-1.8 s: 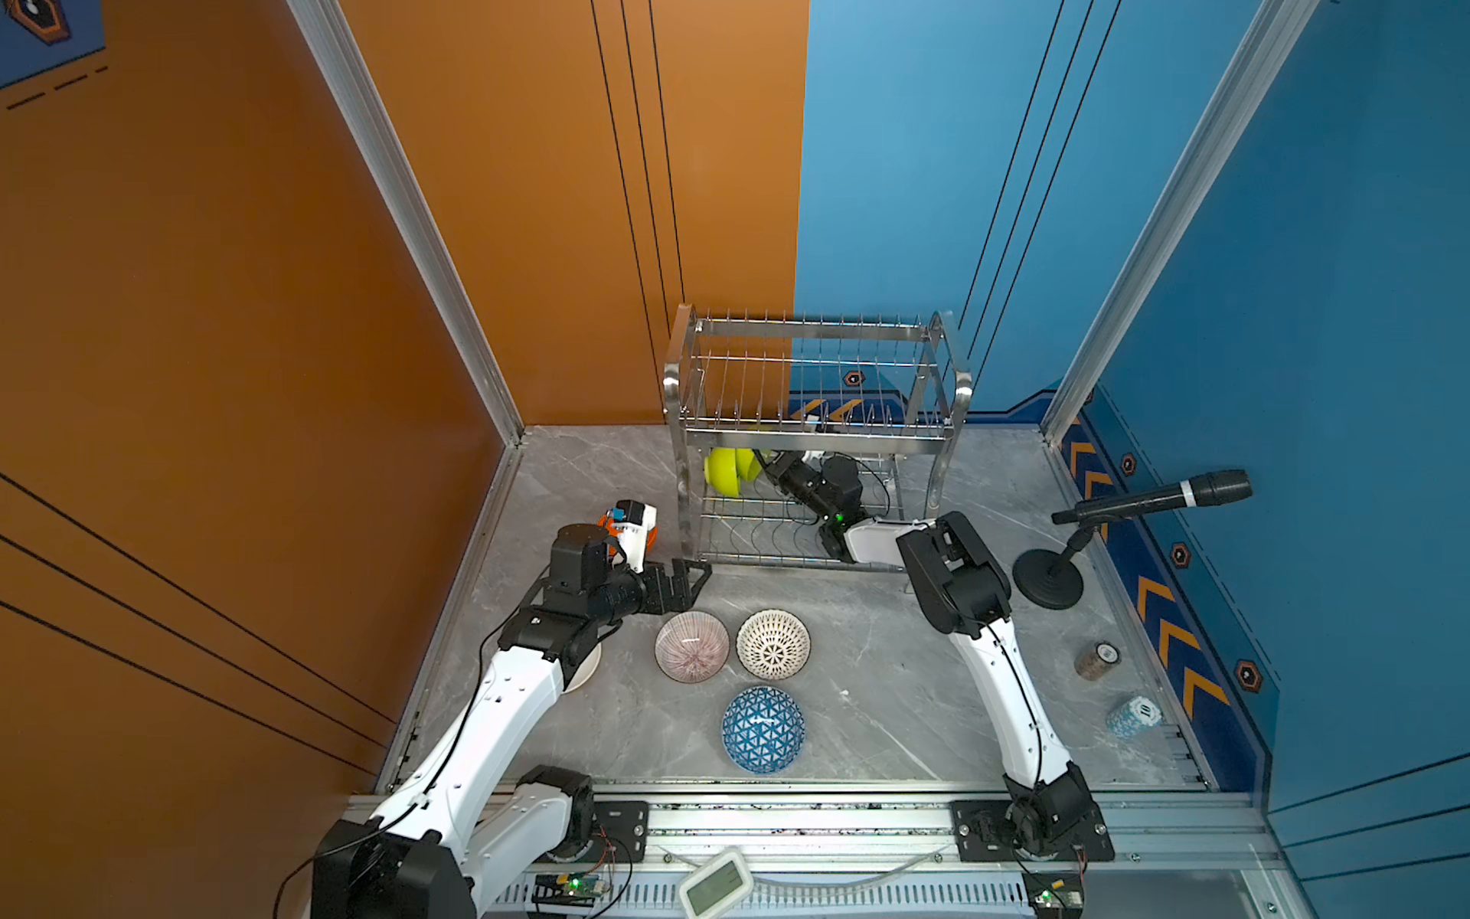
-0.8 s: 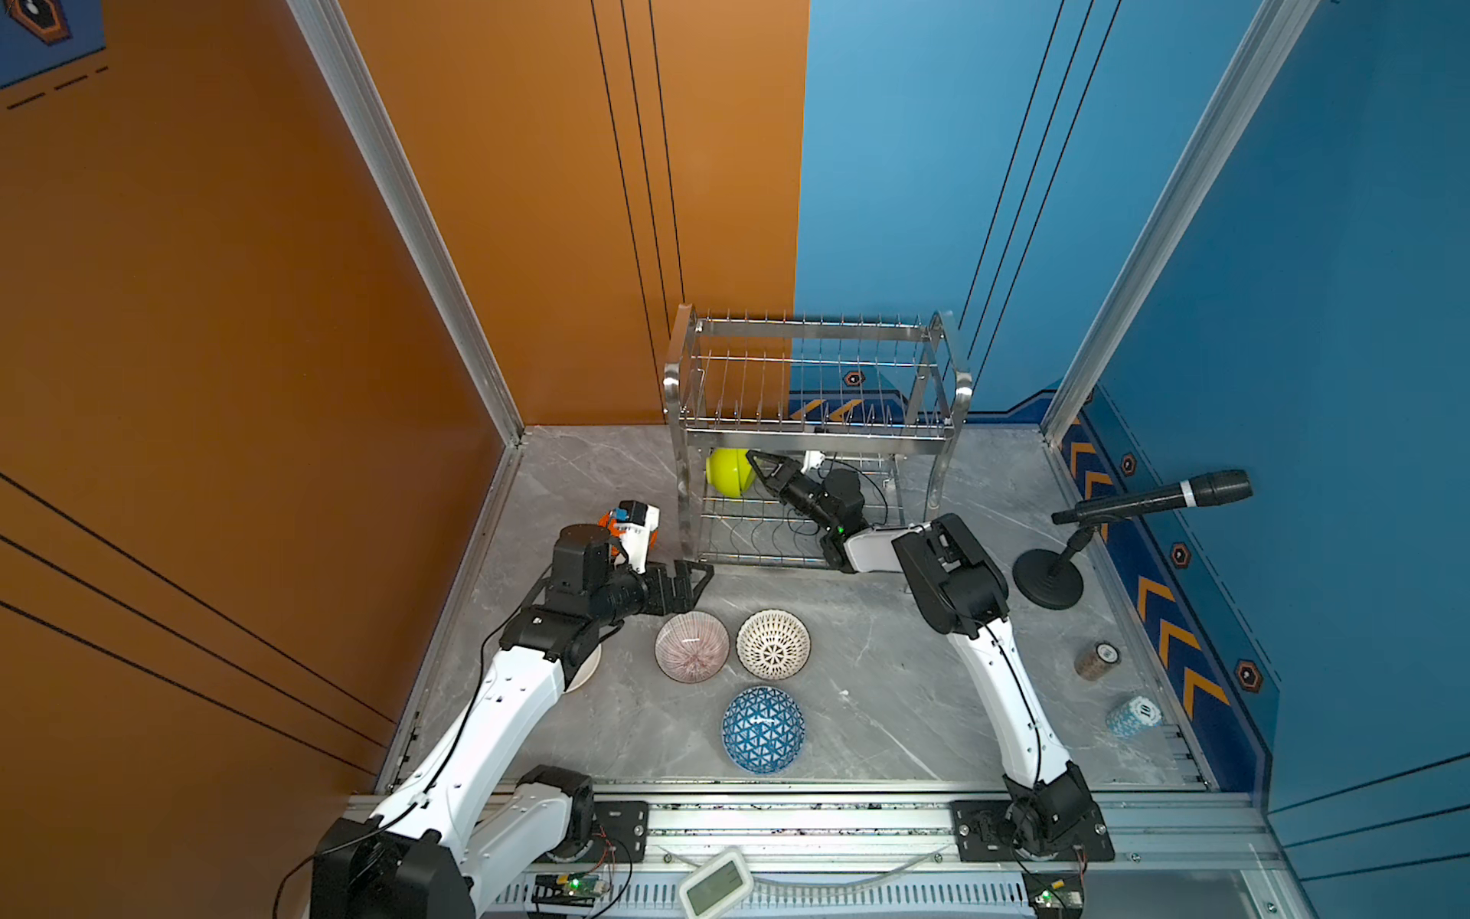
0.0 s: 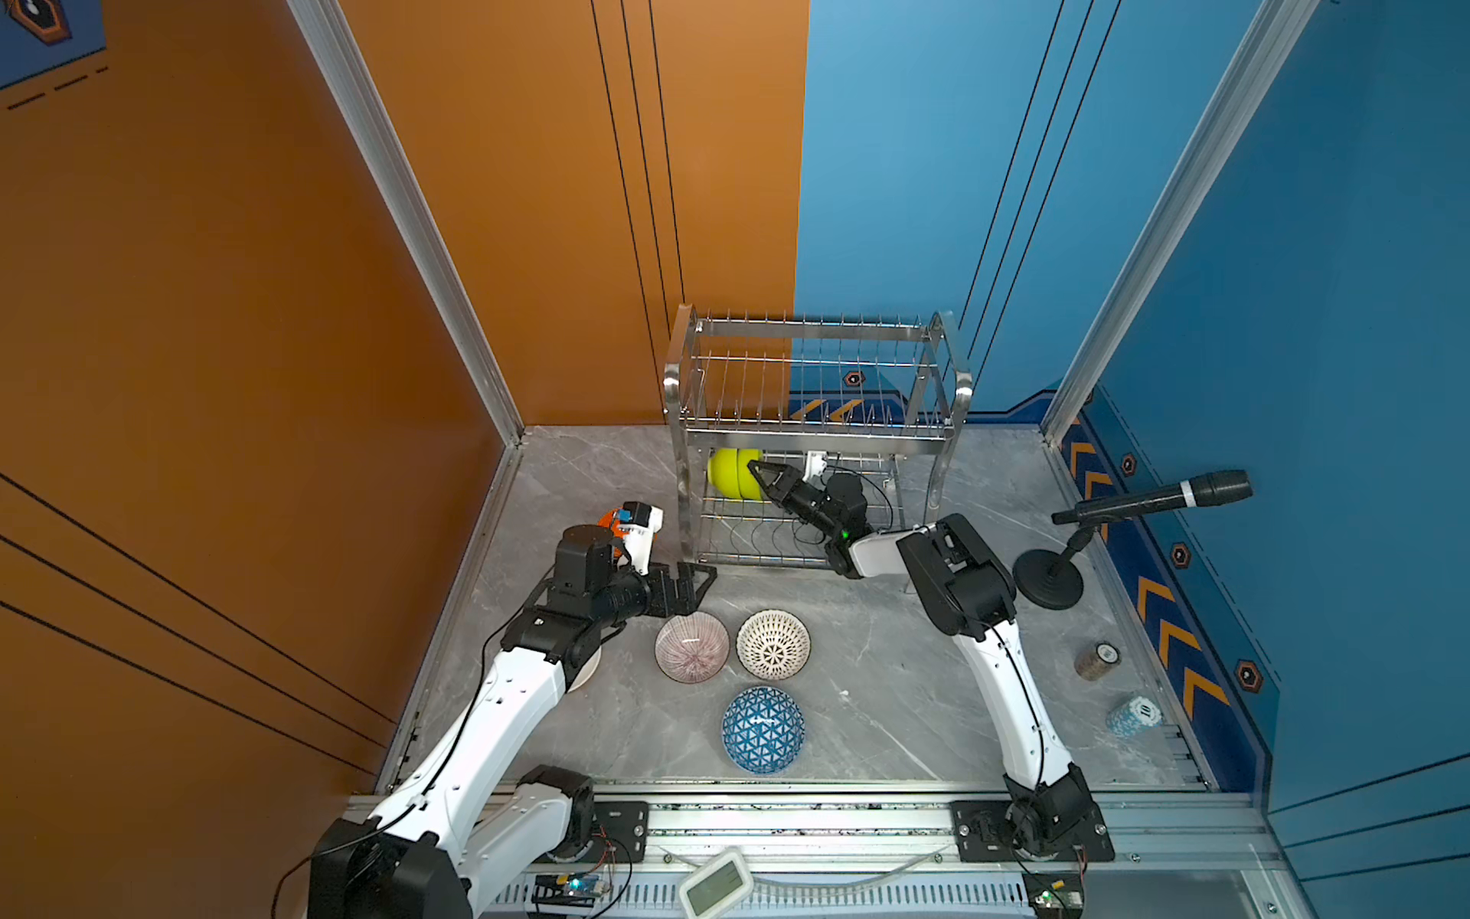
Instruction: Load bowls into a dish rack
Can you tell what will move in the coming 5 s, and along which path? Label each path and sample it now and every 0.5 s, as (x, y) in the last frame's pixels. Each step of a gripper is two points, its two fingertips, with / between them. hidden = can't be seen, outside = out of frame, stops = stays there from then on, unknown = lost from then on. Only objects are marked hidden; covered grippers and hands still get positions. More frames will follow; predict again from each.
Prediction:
white lattice-patterned bowl: (774, 643) (774, 643) (774, 643) (774, 643) (774, 643) (774, 643) (774, 643) (776, 642) (780, 639) (816, 631) (832, 628)
robot's left gripper: (670, 569)/(715, 573) (665, 573)/(712, 577) (642, 580)/(693, 578) (611, 584)/(666, 572) (594, 588)/(649, 568) (588, 591)/(641, 568) (595, 593)/(650, 573) (604, 590)/(661, 577) (620, 589)/(676, 583) (632, 590)/(687, 588) (632, 588)/(687, 587)
robot's right gripper: (750, 463)/(753, 466) (752, 467)/(758, 472) (759, 489)/(767, 494) (760, 519)/(773, 520) (772, 552)/(791, 549) (786, 610)/(807, 596) (796, 625)/(818, 610) (790, 638)/(807, 627) (803, 628)/(807, 626) (851, 620)/(854, 619) (859, 626)/(874, 622)

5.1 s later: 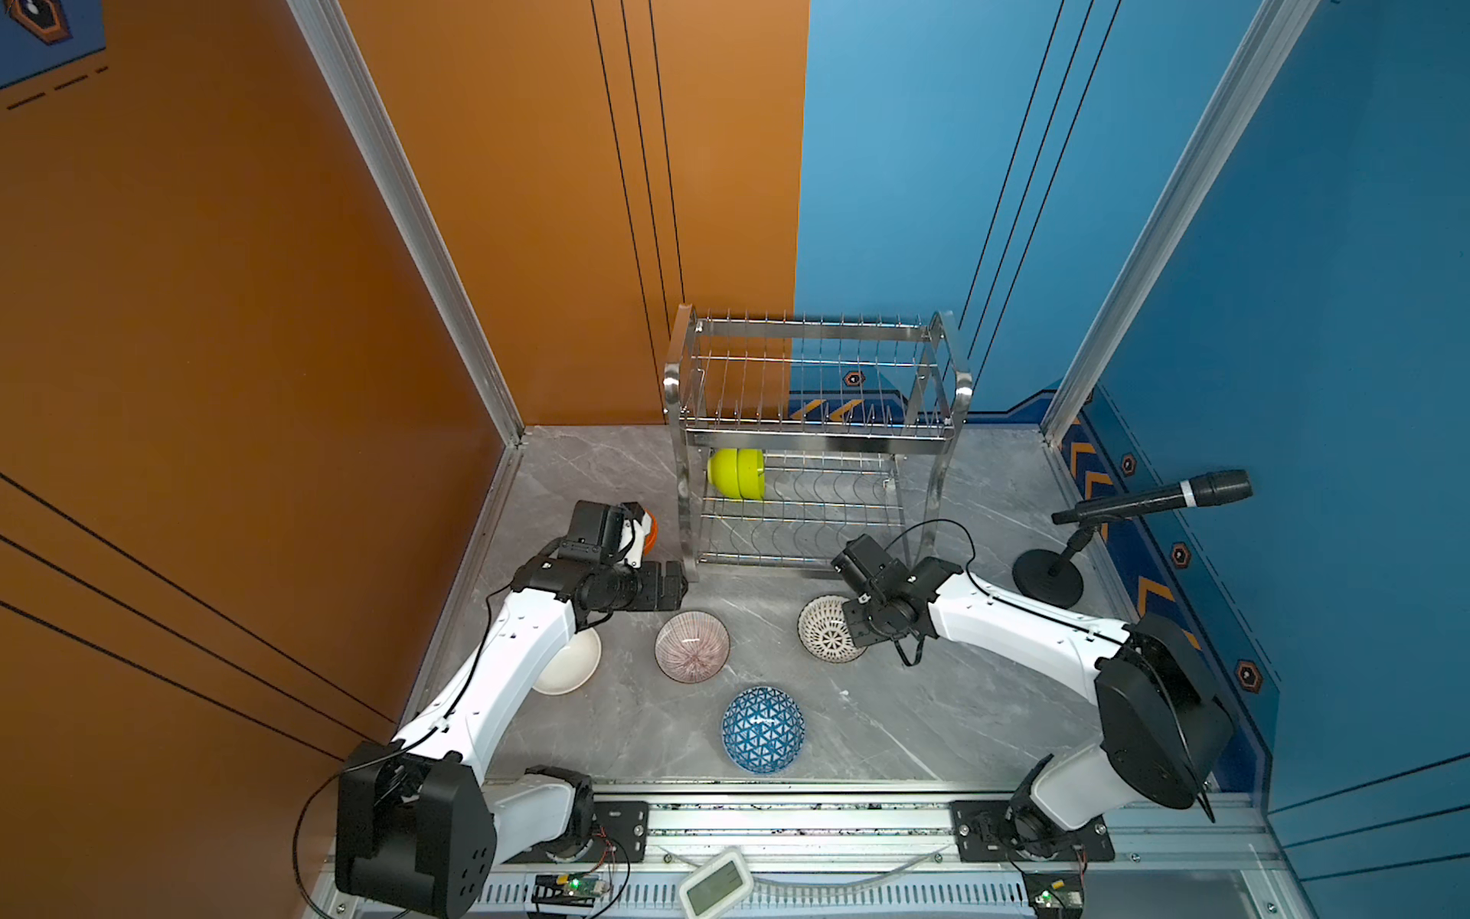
white lattice-patterned bowl: (834, 627) (834, 627) hidden hidden hidden hidden (818, 597) (803, 567) (785, 521) (792, 494) (787, 475)
robot's left gripper: (632, 587)/(686, 587) (632, 587)/(686, 588) (631, 580)/(685, 584) (631, 573)/(685, 577) (631, 571)/(685, 574) (639, 570)/(691, 575) (652, 565)/(702, 576) (664, 565)/(712, 582) (676, 571)/(722, 593) stops
robot's right gripper: (860, 626)/(877, 621) (832, 629)/(855, 616) (809, 647)/(830, 628) (804, 655)/(818, 641) (808, 650)/(811, 646) (810, 642)/(813, 640) (807, 618)/(810, 616) (781, 570)/(783, 569) (767, 528)/(769, 528) (778, 497)/(780, 497) (788, 460)/(790, 461)

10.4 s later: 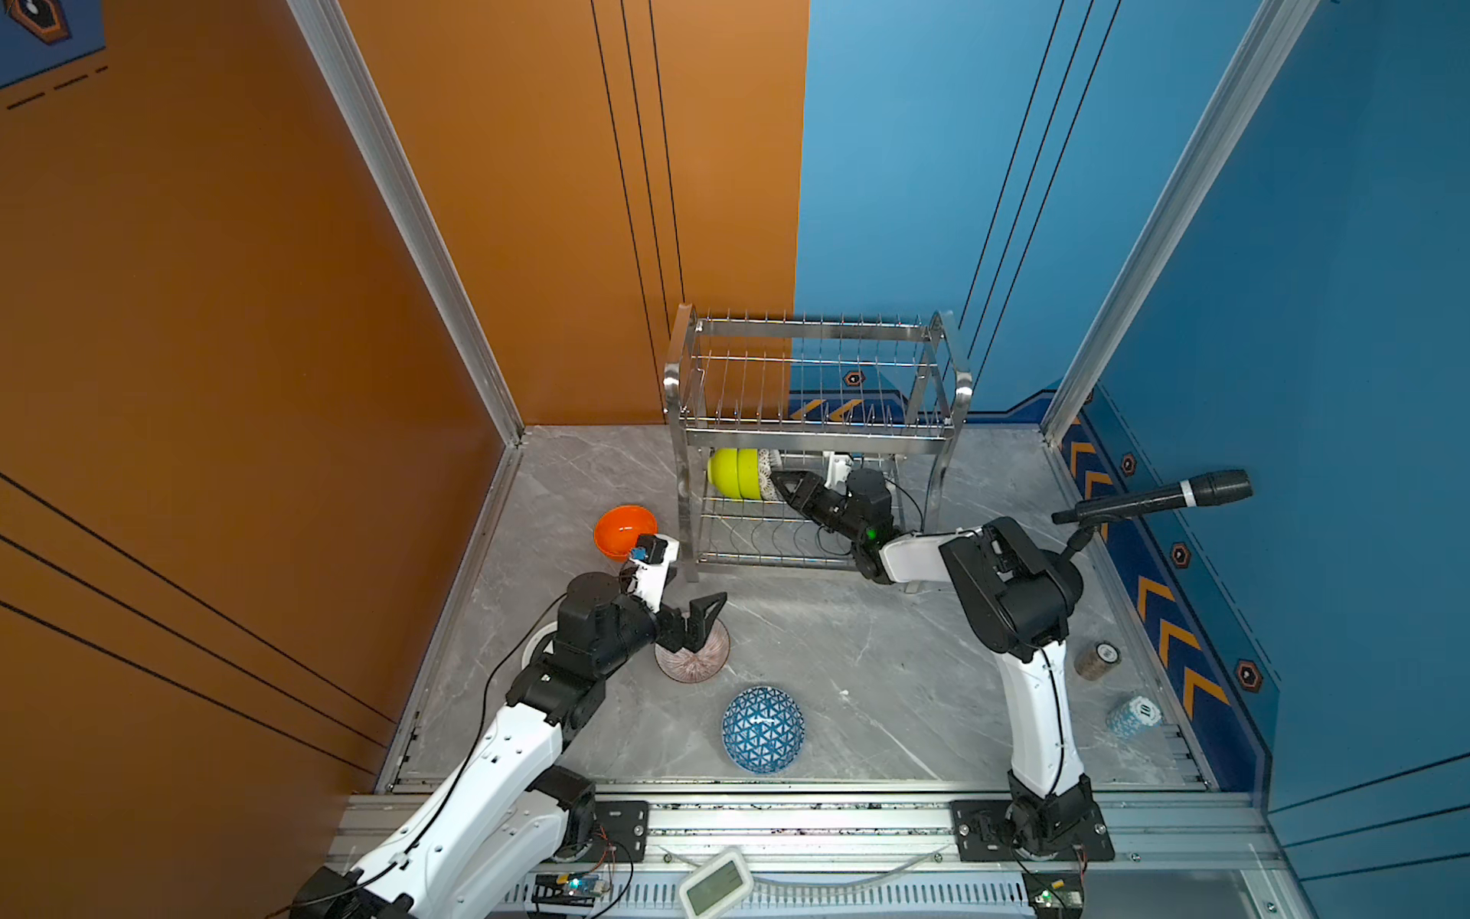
blue patterned bowl: (763, 728) (763, 728) (763, 728) (763, 728) (763, 729) (764, 727) (783, 691) (813, 650) stops
robot's left gripper: (677, 572)/(725, 596) (644, 571)/(695, 581) (636, 570)/(688, 576) (635, 571)/(686, 574) (637, 573)/(687, 576) (637, 576)/(688, 578) (637, 576)/(688, 577) (638, 576)/(688, 578) (637, 574)/(687, 576) (644, 574)/(694, 580) (671, 574)/(719, 596)
robot's right gripper: (773, 474)/(779, 480) (767, 501)/(778, 505) (754, 559)/(770, 556) (757, 648)/(777, 630) (776, 695)/(795, 667) (770, 708)/(781, 689) (794, 670)/(796, 667) (834, 645)/(846, 638) (834, 616)/(853, 604) (800, 663)/(820, 641) (789, 689)/(804, 667)

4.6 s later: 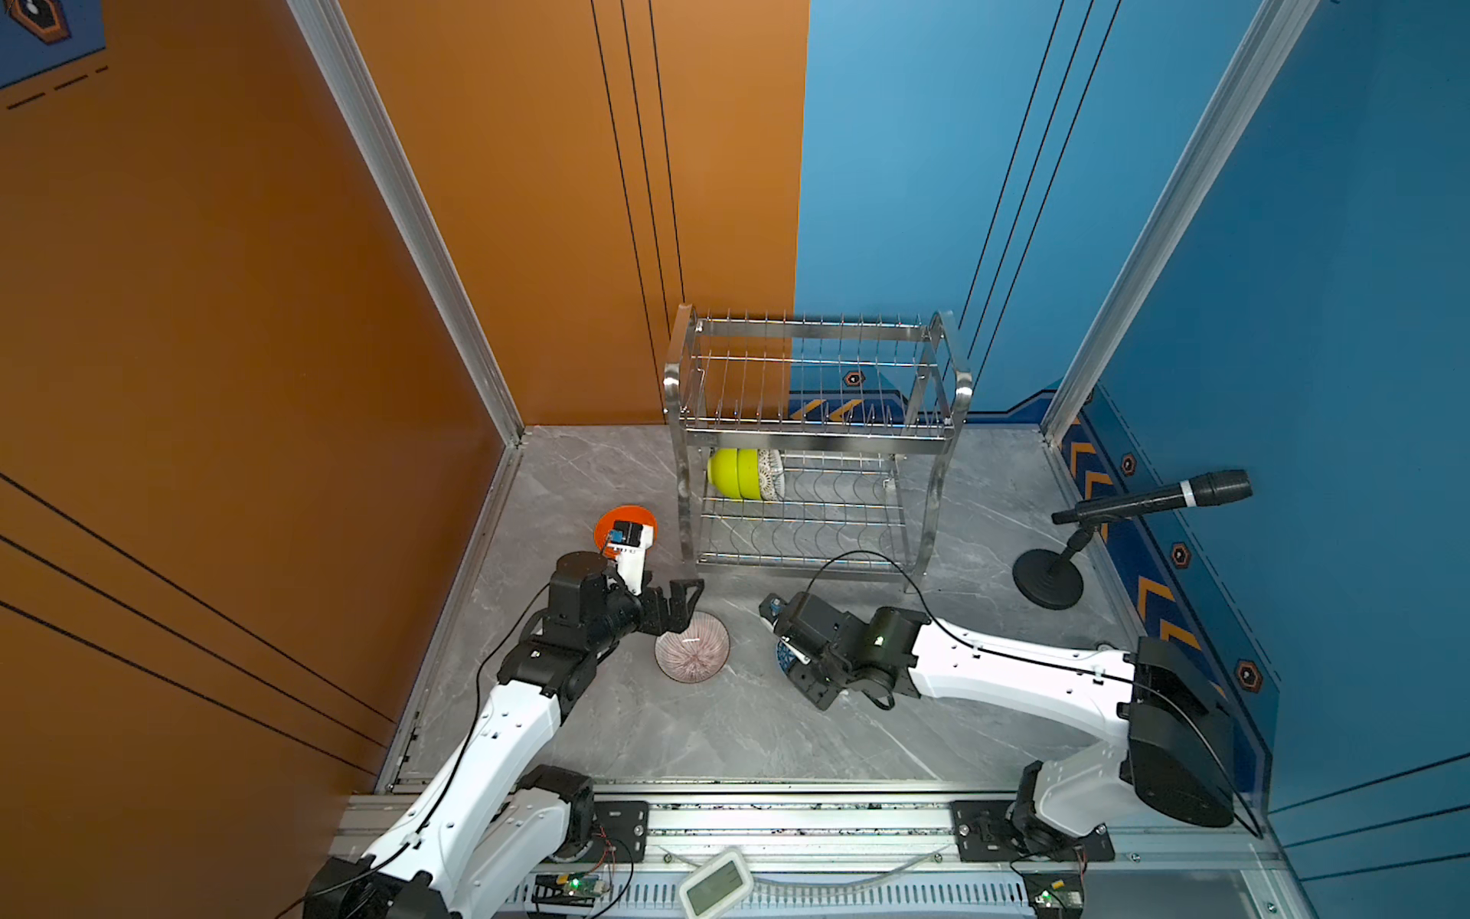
blue patterned bowl: (813, 650) (813, 650) (814, 648) (815, 641) hidden (818, 561) (816, 530) (815, 517) (816, 502) (817, 480) (807, 474)
robot's left gripper: (653, 575)/(702, 584) (672, 575)/(720, 598) (658, 570)/(709, 589) (653, 569)/(704, 586) (673, 575)/(721, 597) (684, 582)/(731, 607) (680, 580)/(728, 604) (679, 580)/(727, 602) (679, 580)/(727, 602) (688, 581)/(734, 606) (702, 580)/(744, 611)
robot's right gripper: (796, 676)/(815, 654) (790, 691)/(803, 671) (796, 685)/(799, 678) (797, 664)/(799, 662) (805, 631)/(807, 629) (795, 580)/(798, 578) (793, 541)/(796, 540) (797, 521)/(799, 521) (793, 511)/(795, 512) (797, 475)/(799, 476) (803, 457)/(804, 458)

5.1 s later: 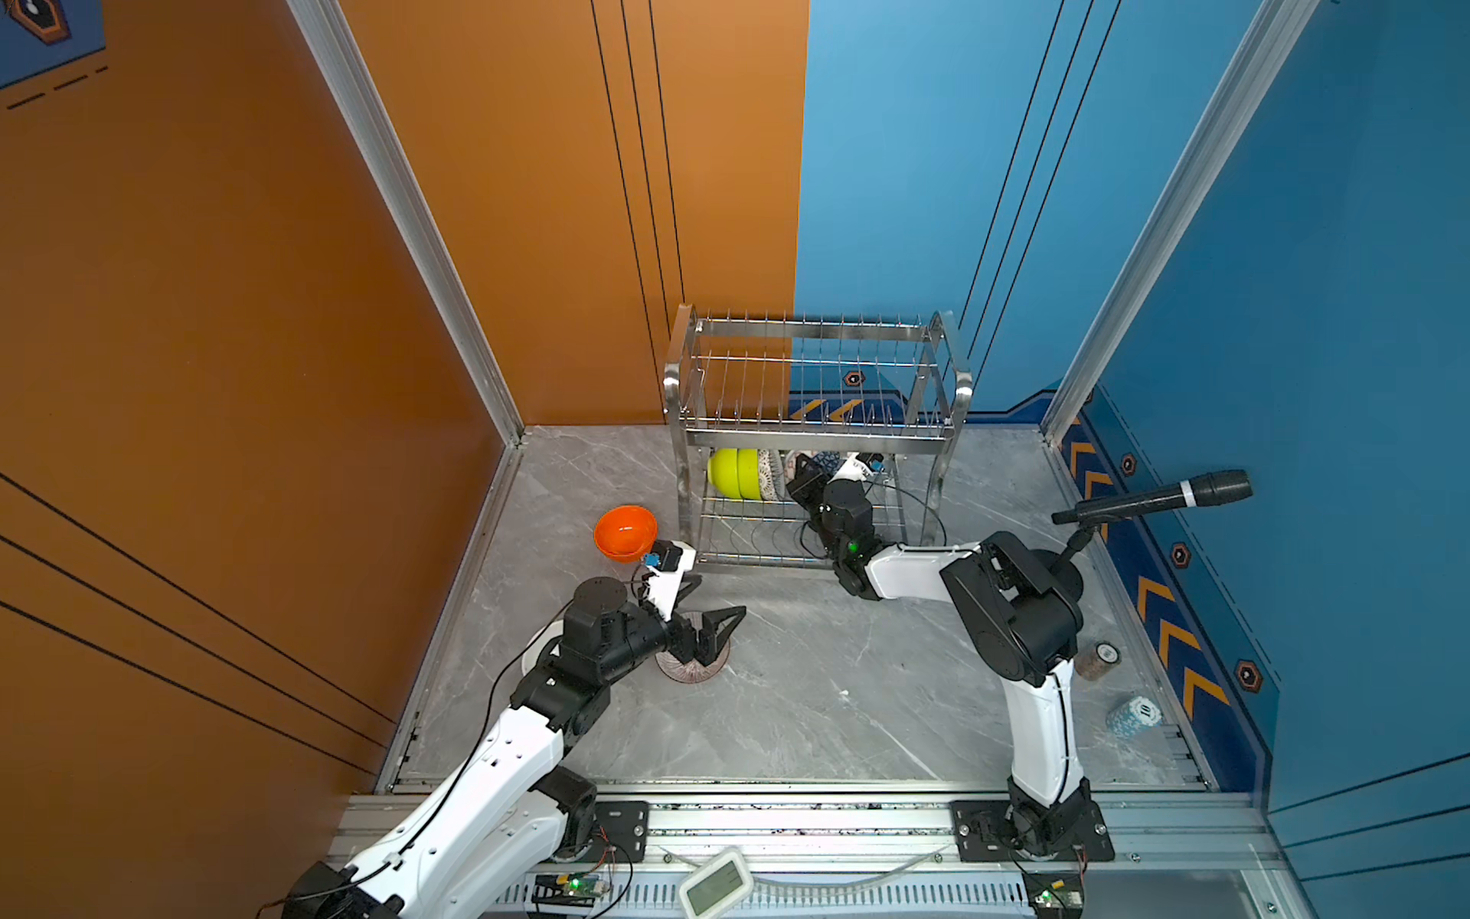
robot's left gripper: (702, 580)/(744, 611) (704, 581)/(746, 612) (705, 581)/(746, 613) (706, 581)/(746, 613) (707, 582)/(747, 614) (707, 582)/(748, 614) (707, 582)/(748, 614) (690, 574)/(735, 600) (646, 566)/(697, 577) (611, 563)/(666, 565) (595, 564)/(650, 561)
robot's right gripper: (802, 456)/(803, 457) (796, 454)/(797, 455) (791, 451)/(792, 452) (790, 454)/(791, 455) (790, 455)/(791, 456) (790, 455)/(792, 459) (793, 458)/(797, 464) (801, 468)/(807, 477) (784, 489)/(794, 496) (752, 560)/(770, 559) (728, 620)/(749, 608)

